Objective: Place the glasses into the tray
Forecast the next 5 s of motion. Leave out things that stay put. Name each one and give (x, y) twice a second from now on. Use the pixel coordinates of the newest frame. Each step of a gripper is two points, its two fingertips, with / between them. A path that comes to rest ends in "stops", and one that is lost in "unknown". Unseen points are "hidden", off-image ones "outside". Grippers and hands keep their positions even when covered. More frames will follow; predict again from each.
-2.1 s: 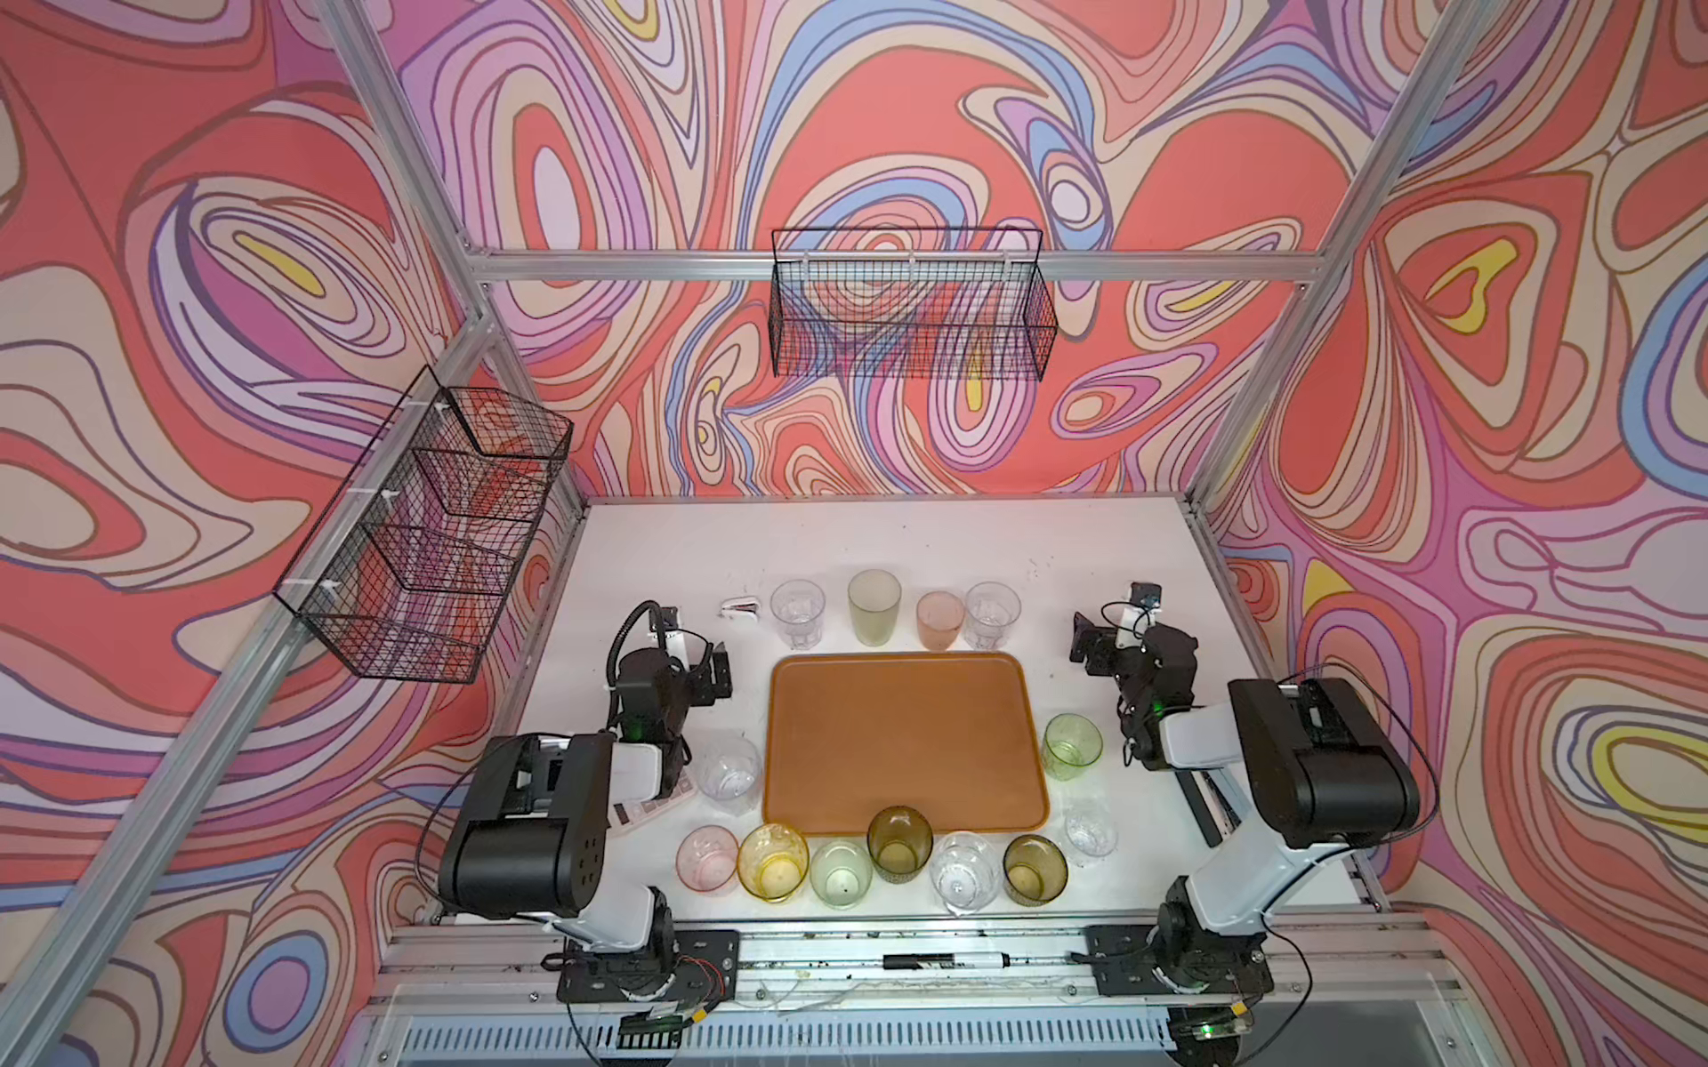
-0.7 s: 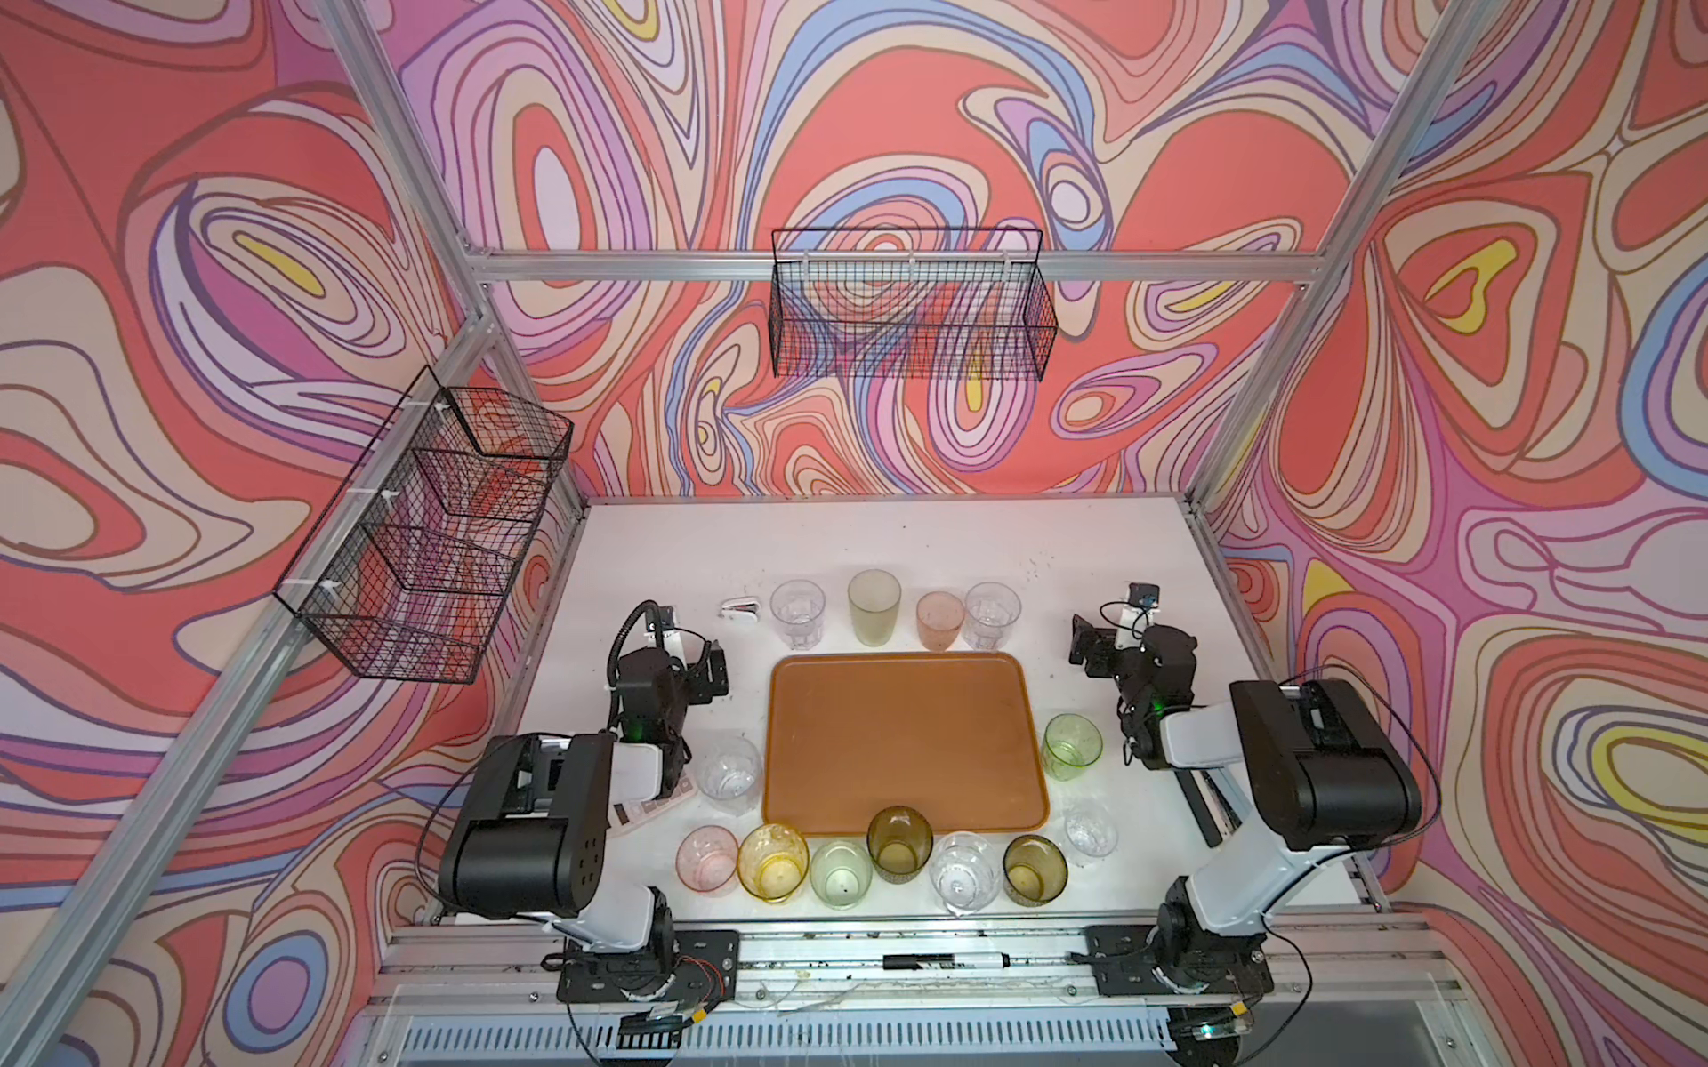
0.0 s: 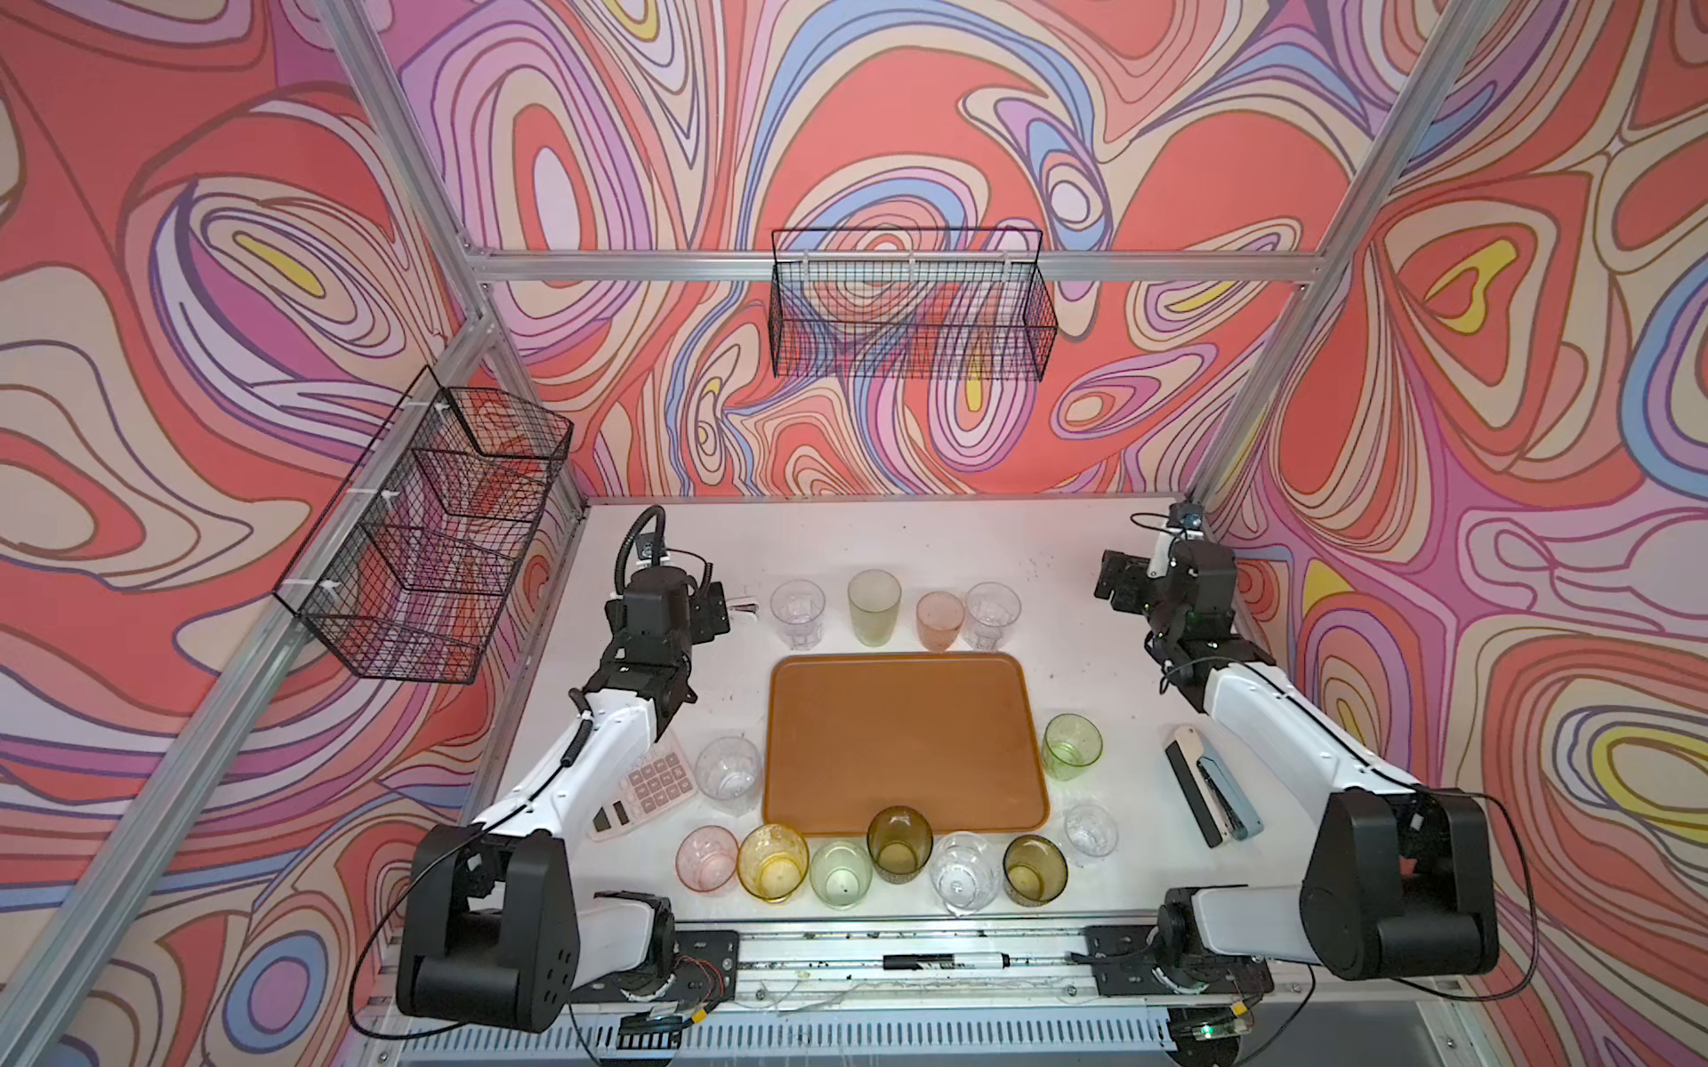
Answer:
clear faceted glass: (990, 614) (990, 614) (990, 614) (990, 614) (990, 614) (990, 614) (991, 614) (995, 614) (1003, 623) (1011, 635) (1005, 652)
robot's left gripper: (639, 598)/(707, 587) (653, 577)/(726, 567) (690, 602)/(756, 600) (711, 607)/(773, 606) (732, 611)/(789, 611) (755, 615)/(807, 616) (766, 619)/(817, 622) stops
robot's right gripper: (1104, 554)/(1168, 565) (1079, 589)/(1142, 605) (1048, 612)/(1091, 621) (1030, 601)/(1063, 607) (1018, 600)/(1043, 604) (1009, 607)/(1027, 610) (1012, 611)/(1022, 613) (1021, 613)/(1021, 613) (1042, 603)/(1042, 603) (1044, 628)/(1044, 628) (1032, 646)/(1032, 646)

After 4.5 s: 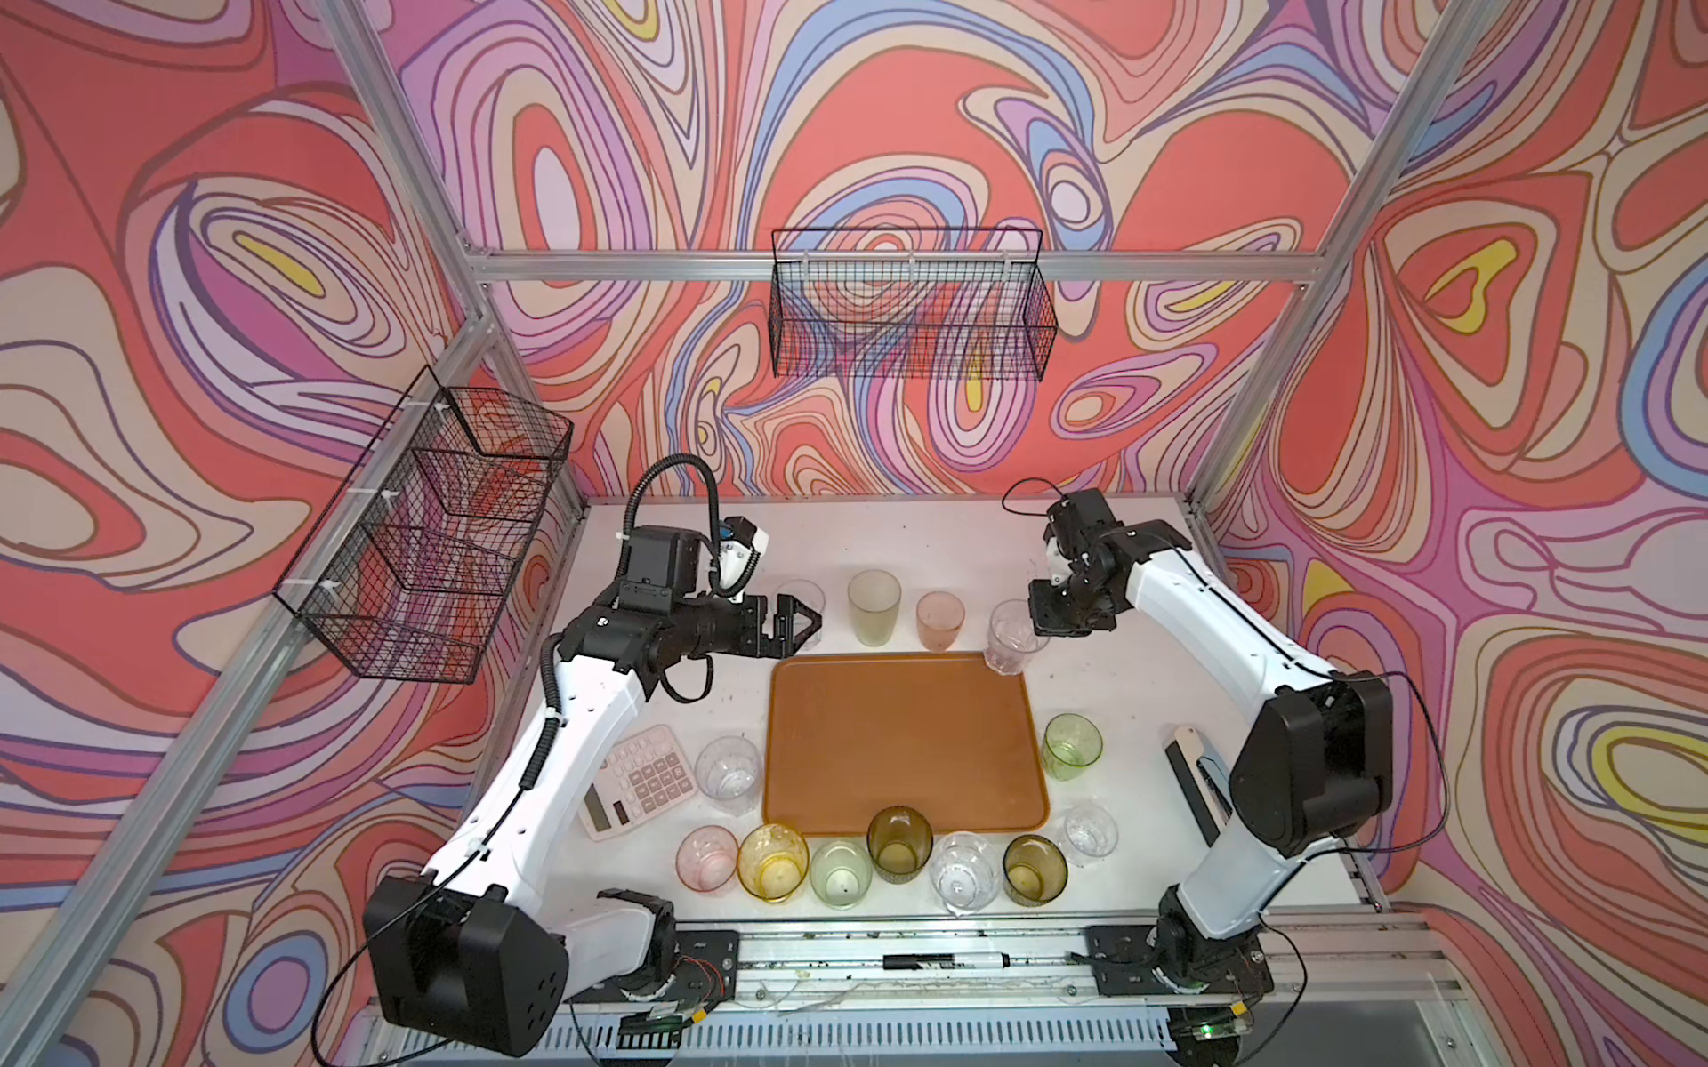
robot's right gripper: (1044, 629)/(1044, 629) (1031, 646)/(1031, 646) (1027, 653)/(1027, 653) (1028, 654)/(1028, 654) (1018, 653)/(1038, 652) (1020, 652)/(1049, 648) (1031, 672)/(1063, 669) (1041, 724)/(1070, 721) (1039, 745)/(1063, 744) (1039, 747)/(1052, 746) (1045, 749)/(1049, 749)

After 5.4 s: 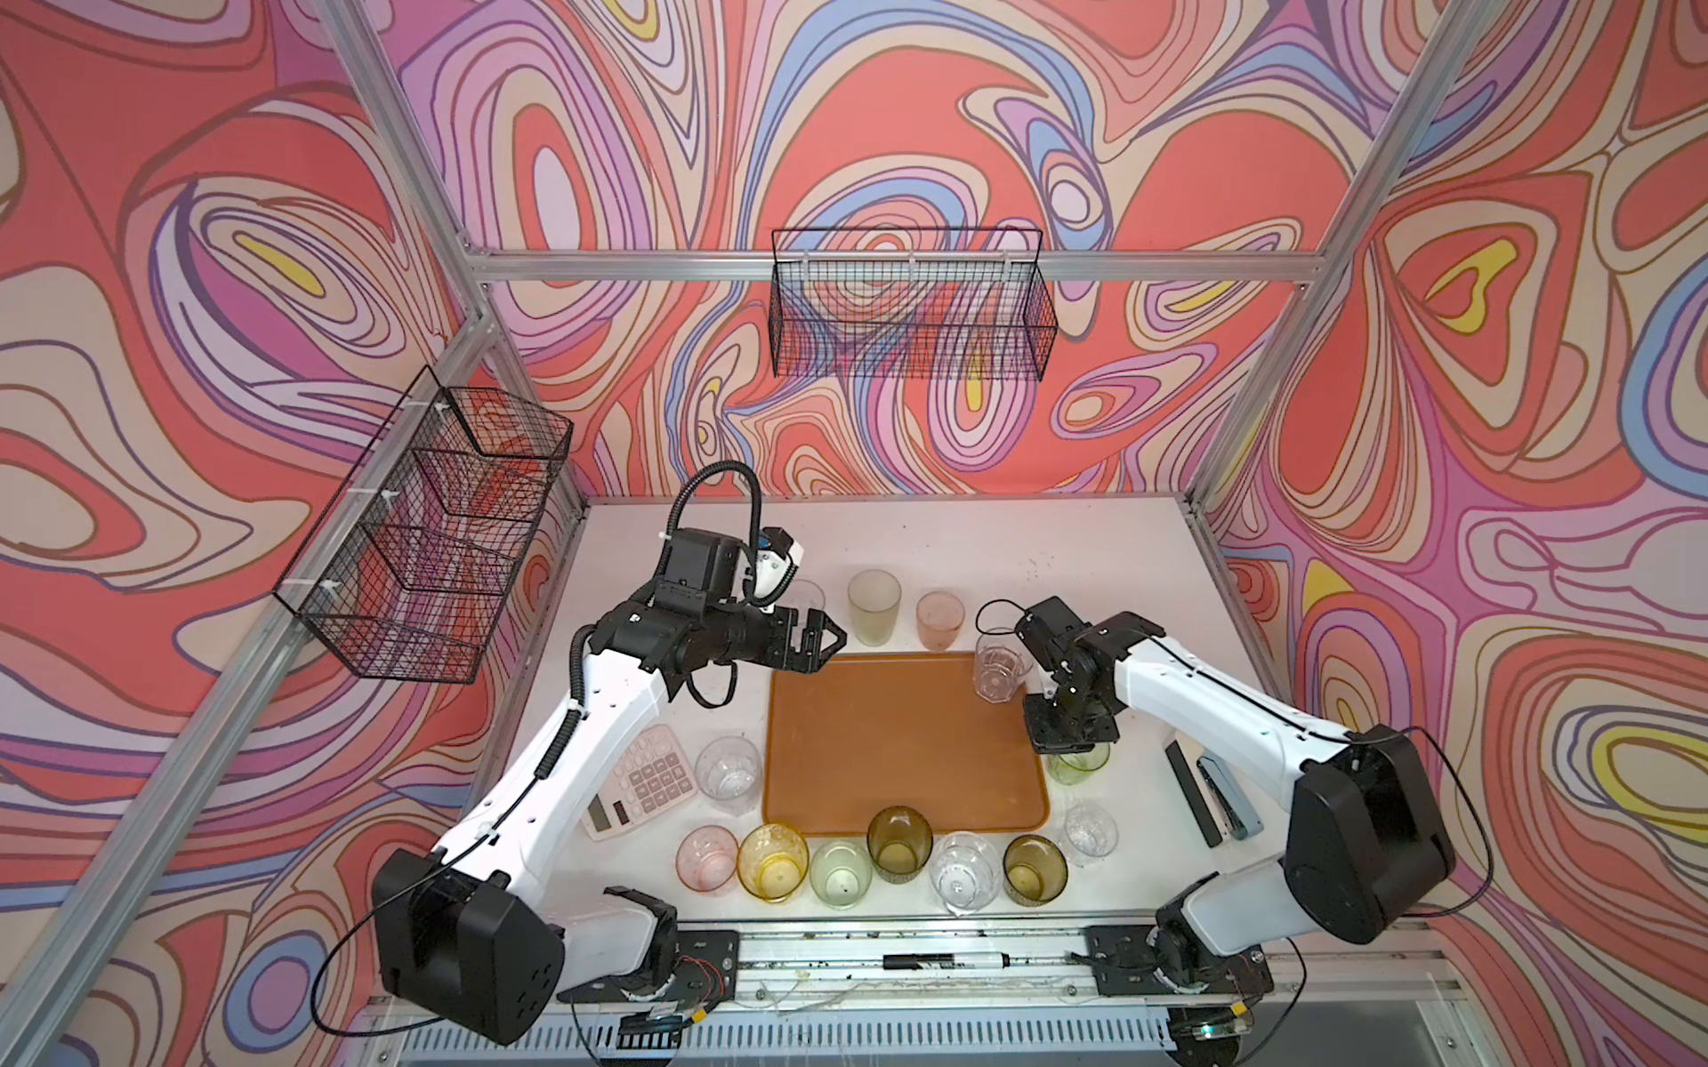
short green glass: (1076, 750) (1078, 723) (1054, 715) (1025, 718) stops
robot's right gripper: (1052, 749)/(1052, 749) (1055, 722)/(1055, 722) (1033, 715)/(1033, 715) (1002, 721)/(1002, 721) (997, 720)/(997, 720) (995, 721)/(995, 721) (993, 721)/(993, 721) (981, 716)/(998, 712) (991, 716)/(1013, 711) (1020, 744)/(1044, 741) (1049, 785)/(1073, 784)

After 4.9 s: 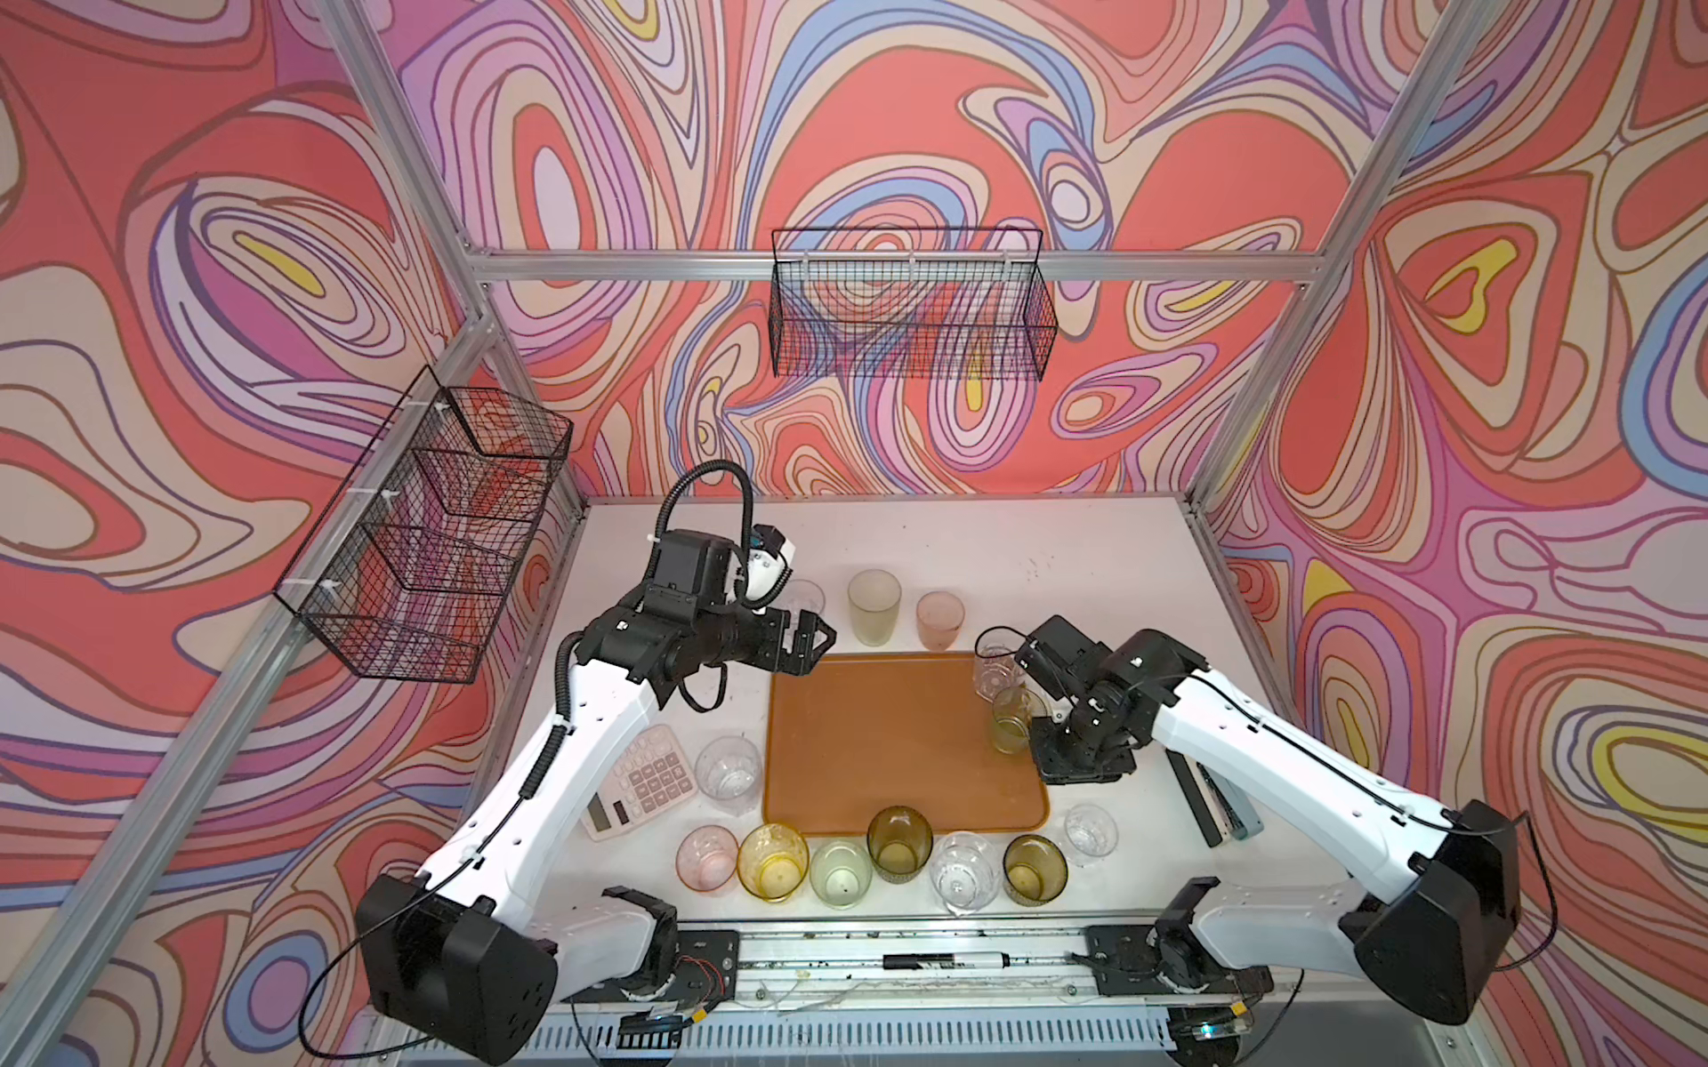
small clear glass: (1086, 830) (1086, 830) (1086, 830) (1086, 830) (1089, 831) (1093, 830) (1088, 808) (1078, 782) (1054, 774) (1033, 779) (1028, 780)
robot's right gripper: (1044, 776)/(1069, 775) (1061, 812)/(1083, 813) (1061, 826)/(1078, 828) (1064, 831)/(1076, 832) (1067, 833)/(1075, 833) (1071, 831)/(1071, 831) (1069, 807)/(1069, 807) (1058, 777)/(1058, 777) (1034, 770)/(1034, 770) (1016, 776)/(1016, 776) (1007, 780)/(1007, 780)

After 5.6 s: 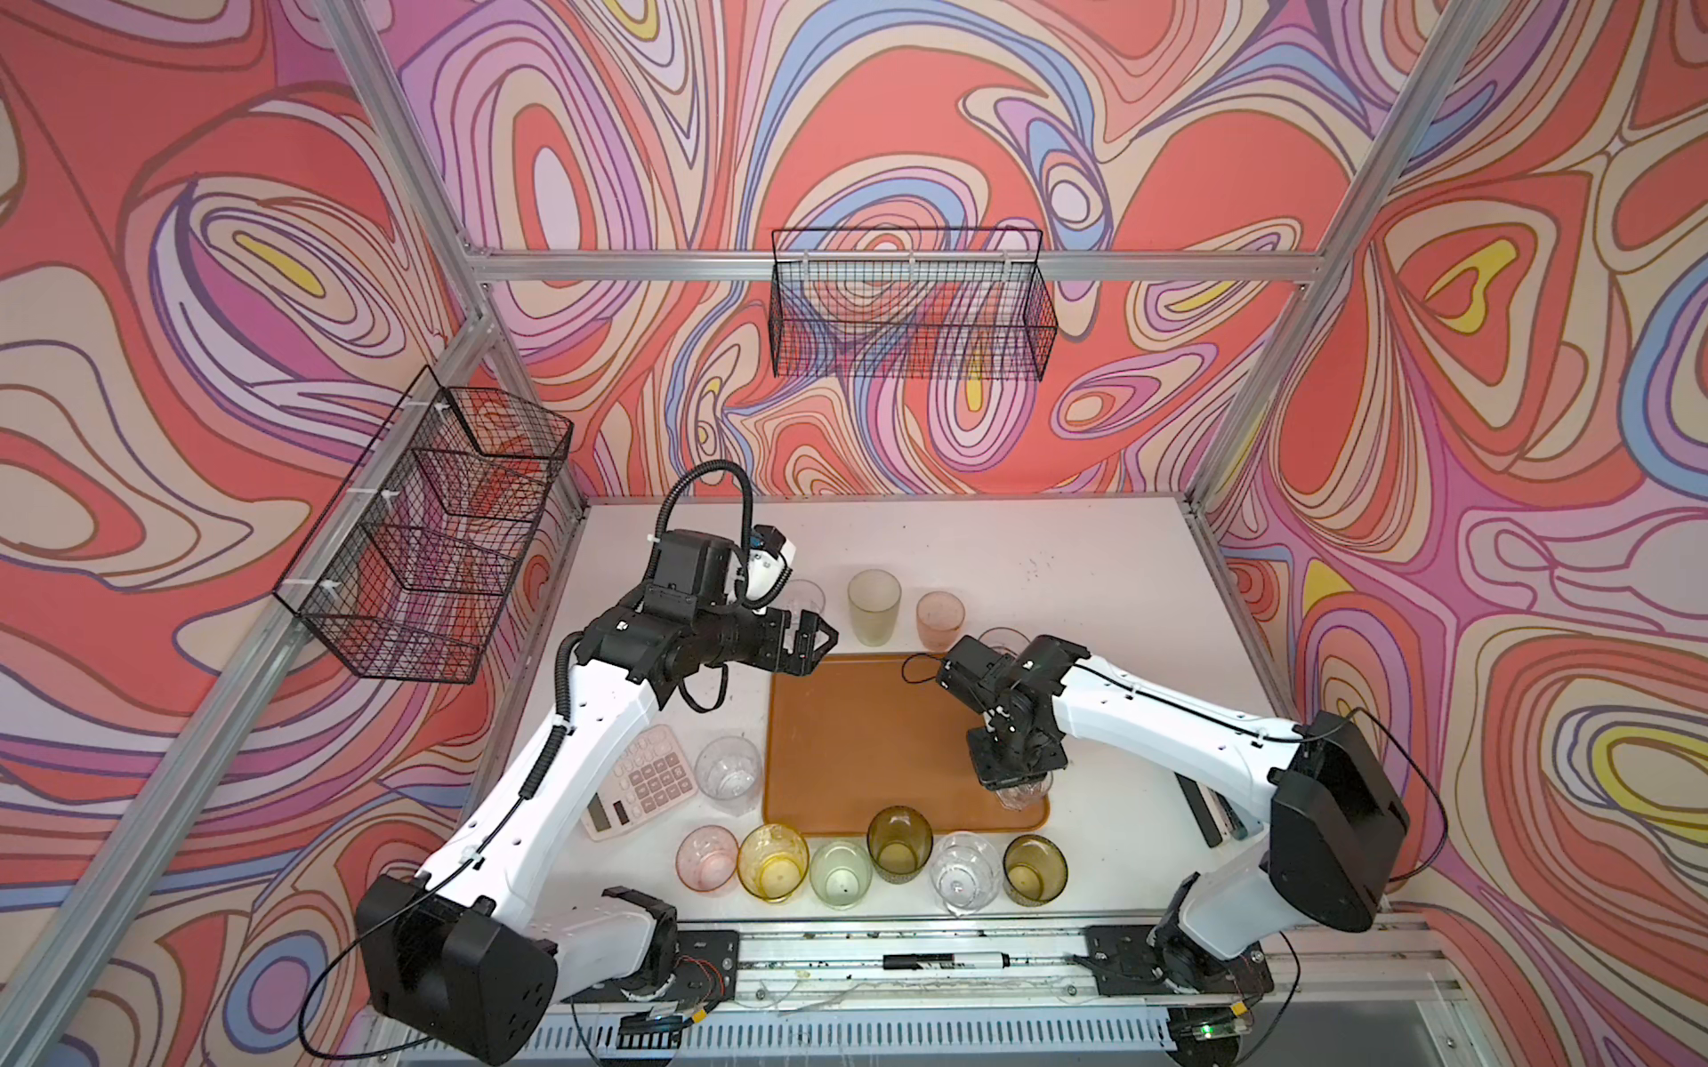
robot's left gripper: (779, 624)/(836, 638) (780, 626)/(836, 639) (781, 629)/(838, 637) (793, 602)/(847, 609) (813, 586)/(851, 592) (831, 578)/(855, 583) (846, 582)/(866, 586) stops
robot's right gripper: (1005, 779)/(1008, 779) (1002, 776)/(1011, 774) (996, 735)/(1011, 732) (983, 711)/(1011, 704) stops

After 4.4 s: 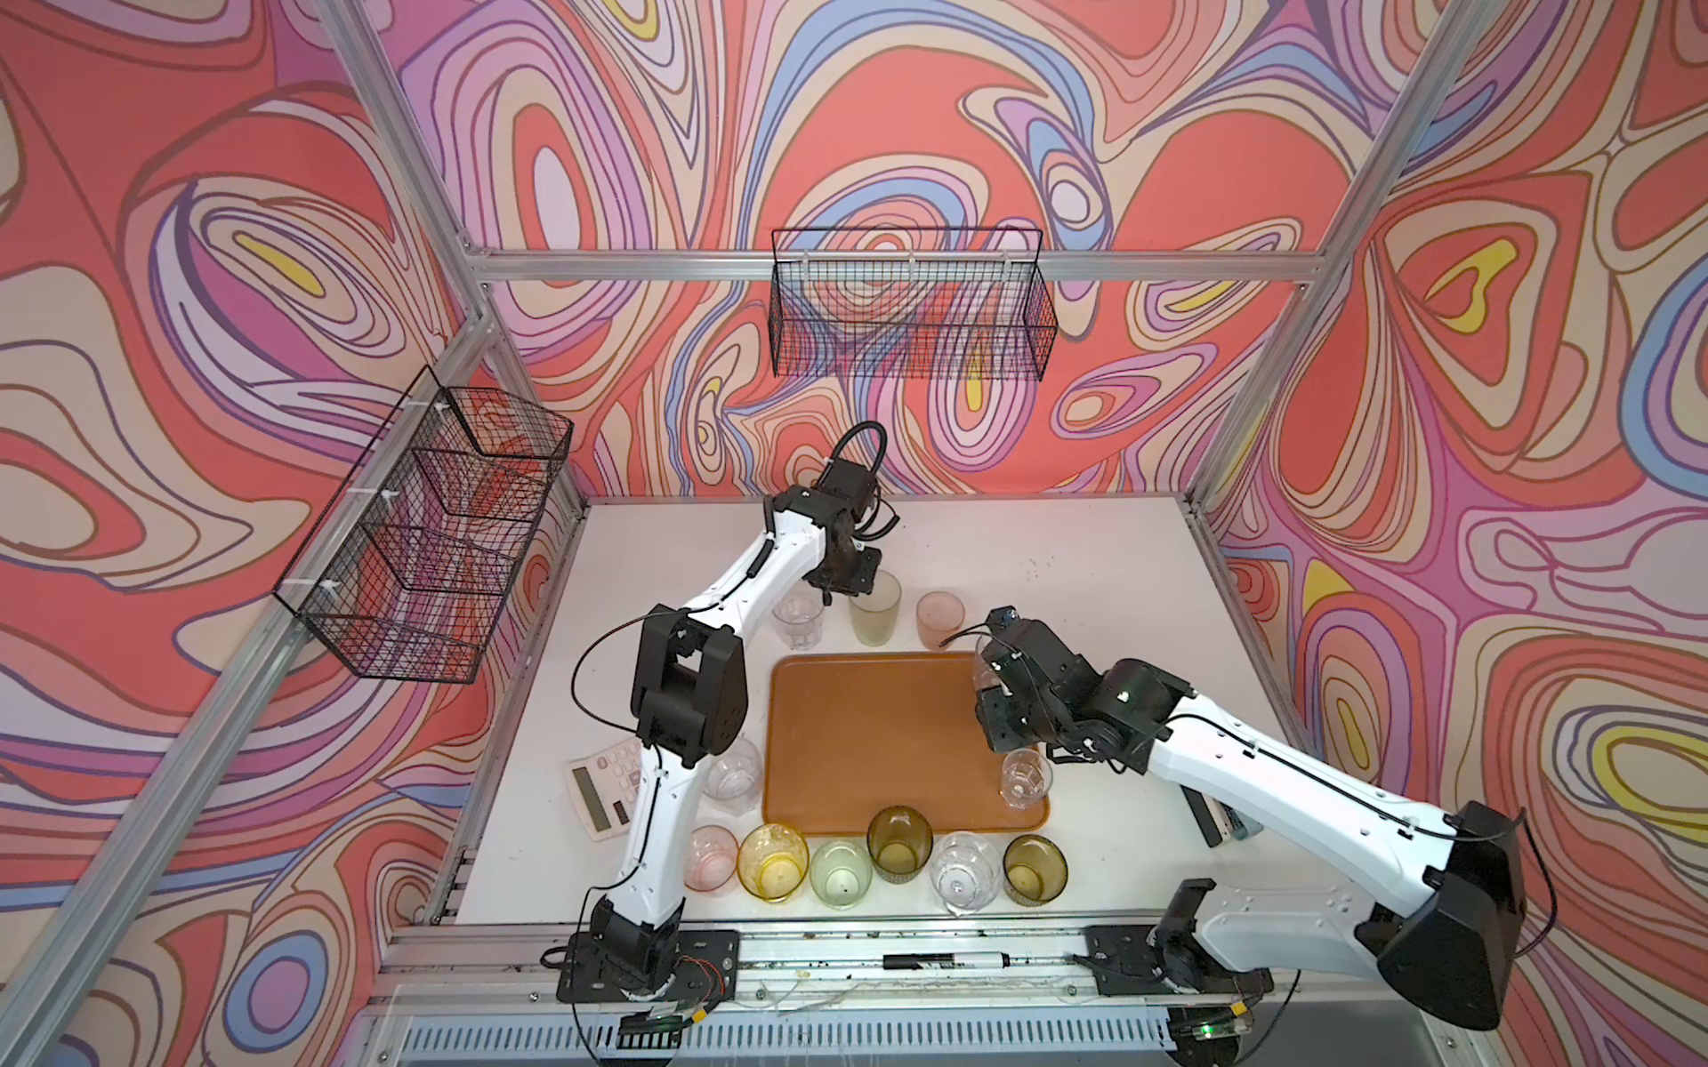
tall pale green glass: (873, 606) (872, 602) (871, 593) (873, 590) (889, 619) (906, 662) (930, 685) (947, 700) stops
robot's left gripper: (853, 586)/(860, 588) (853, 586)/(854, 586) (850, 581)/(852, 582) (848, 570)/(850, 570) (858, 596)/(859, 596) (873, 639)/(875, 640) (900, 662)/(902, 663) (927, 681)/(928, 681) (928, 692)/(929, 693) stops
robot's right gripper: (978, 713)/(1009, 705) (979, 713)/(1009, 705) (978, 710)/(1013, 701) (974, 699)/(1016, 688) (978, 698)/(1024, 687) (989, 695)/(1037, 686) (1006, 674)/(1053, 674) stops

